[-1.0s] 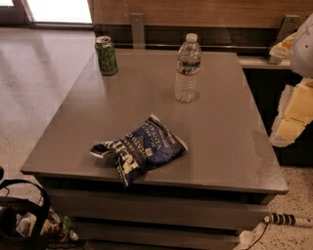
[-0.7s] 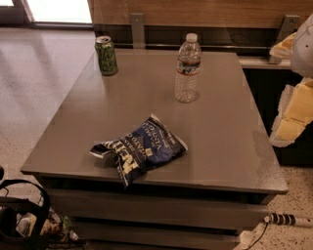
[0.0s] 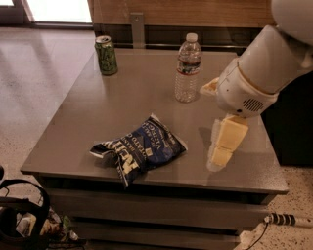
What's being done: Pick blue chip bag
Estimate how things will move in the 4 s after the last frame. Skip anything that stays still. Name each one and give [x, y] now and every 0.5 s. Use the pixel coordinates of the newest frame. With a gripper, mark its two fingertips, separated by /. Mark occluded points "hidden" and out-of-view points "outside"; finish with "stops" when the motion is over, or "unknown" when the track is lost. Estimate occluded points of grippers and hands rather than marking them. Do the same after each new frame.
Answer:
blue chip bag: [141, 149] [141, 149] [141, 149] [140, 148] [138, 147] [138, 144] [137, 141] [134, 138] [124, 129]
robot gripper with yellow fingers: [214, 169]/[201, 91] [182, 181]/[162, 106] [159, 183]/[135, 105] [146, 177]/[124, 105] [142, 170]/[127, 112] [138, 159]/[128, 120] [134, 148]/[130, 128] [130, 145]/[126, 125] [119, 133]/[115, 114]

